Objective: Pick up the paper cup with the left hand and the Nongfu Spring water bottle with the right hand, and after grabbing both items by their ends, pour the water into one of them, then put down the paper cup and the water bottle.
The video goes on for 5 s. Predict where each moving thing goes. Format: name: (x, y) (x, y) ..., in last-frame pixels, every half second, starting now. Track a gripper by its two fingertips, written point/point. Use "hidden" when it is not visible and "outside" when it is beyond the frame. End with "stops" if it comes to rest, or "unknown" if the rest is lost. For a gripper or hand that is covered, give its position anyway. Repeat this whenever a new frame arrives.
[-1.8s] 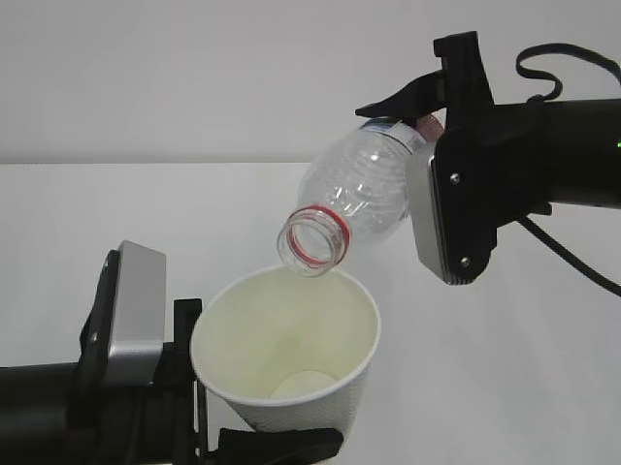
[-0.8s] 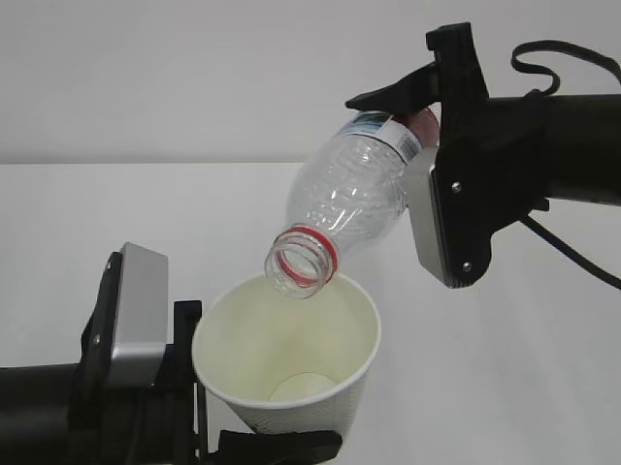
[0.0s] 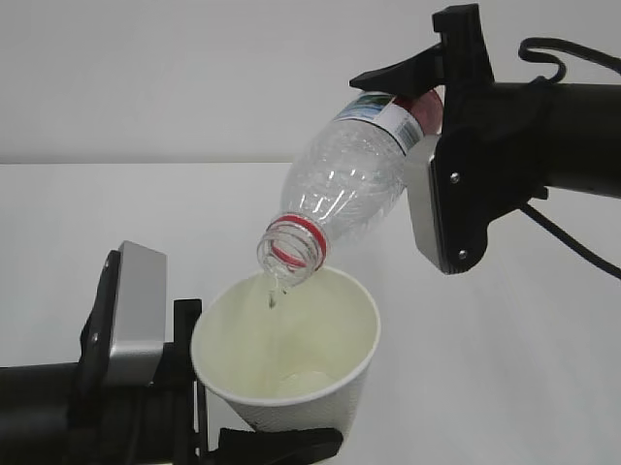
robot's left gripper: (306, 347)/(325, 419) (305, 345)/(325, 416) (305, 345)/(325, 416) (303, 349)/(323, 420) (300, 355)/(320, 426) stops

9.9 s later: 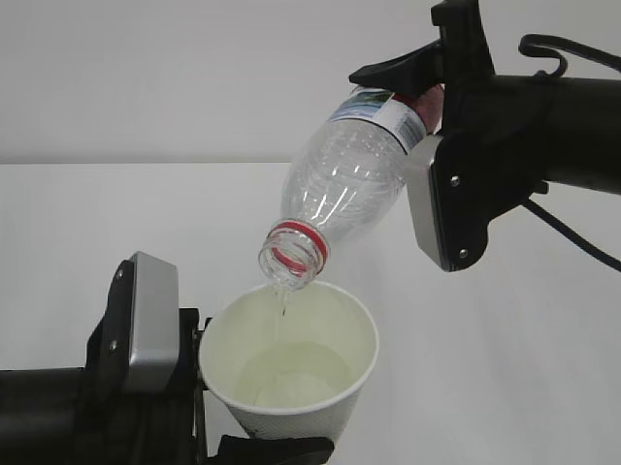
white paper cup: (289, 368) (279, 357) stops
clear plastic water bottle: (356, 168) (356, 168) (356, 168) (356, 168) (356, 168) (354, 161) (354, 162) (355, 163) (355, 164) (355, 153) (355, 149)
robot's left gripper: (299, 358)/(319, 428) (304, 366)/(324, 439) (301, 361)/(321, 433) stops
robot's right gripper: (375, 136)/(365, 79) (375, 136)/(365, 79) (375, 136)/(365, 79) (374, 135)/(365, 79) (375, 135)/(364, 79) (372, 126)/(363, 69) (372, 126)/(363, 68) (373, 125)/(362, 69) (373, 125)/(362, 69) (375, 119)/(368, 61) (375, 119)/(368, 60)

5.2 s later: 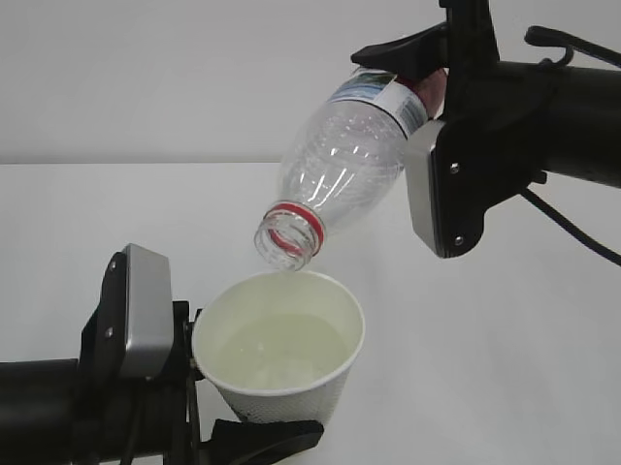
clear plastic water bottle: (355, 149) (356, 156) (356, 155) (356, 155) (353, 142) (352, 127) (352, 108) (356, 87) (366, 70) (379, 54) (386, 40)
robot's right gripper: (376, 119)/(368, 60) (376, 118)/(367, 61) (376, 116)/(367, 60) (376, 116)/(366, 60) (374, 117)/(368, 58) (372, 119)/(371, 57) (368, 120)/(375, 56) (366, 120)/(378, 56) (363, 119)/(381, 58) (359, 116)/(385, 60) (357, 114)/(386, 63)

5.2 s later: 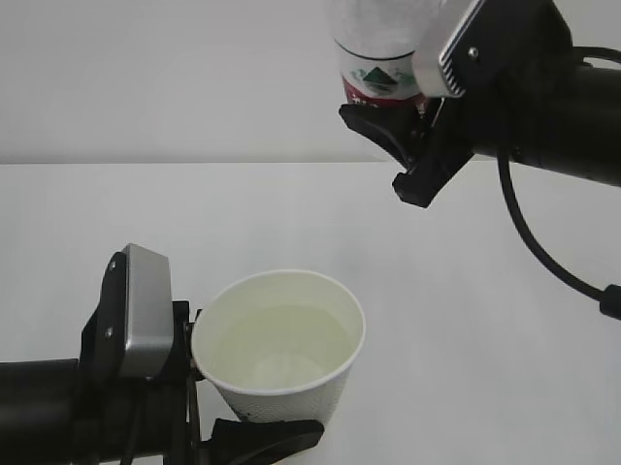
clear plastic water bottle: (388, 35) (393, 24) (400, 18) (406, 12) (427, 14) (465, 21) (519, 21) (555, 22) (584, 26) (585, 50) (573, 83)
robot's right gripper: (355, 112)/(388, 66) (354, 108)/(389, 69) (353, 104)/(390, 73) (354, 100)/(393, 73) (367, 113)/(405, 88) (413, 108)/(453, 87) (469, 100)/(512, 83) (498, 96)/(541, 80) (533, 91)/(578, 79) (555, 105)/(600, 95) (529, 152)/(570, 145)

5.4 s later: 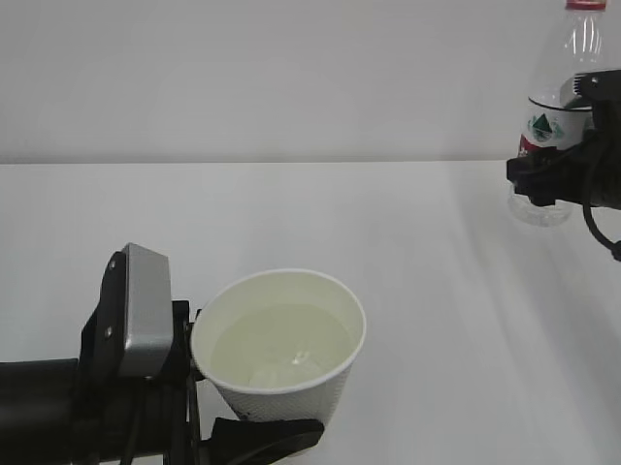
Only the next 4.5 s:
clear plastic water bottle: (562, 112) (551, 125) (543, 134) (542, 140) (538, 154) (538, 161) (537, 164) (537, 170) stops
robot's right gripper: (516, 174)/(555, 168) (505, 187)/(543, 181) (504, 186)/(542, 180) (500, 189)/(536, 184) (496, 202)/(532, 197) (496, 208)/(532, 203) (492, 201)/(537, 194) (495, 203)/(542, 197) (499, 203)/(546, 197) (503, 206)/(551, 200)

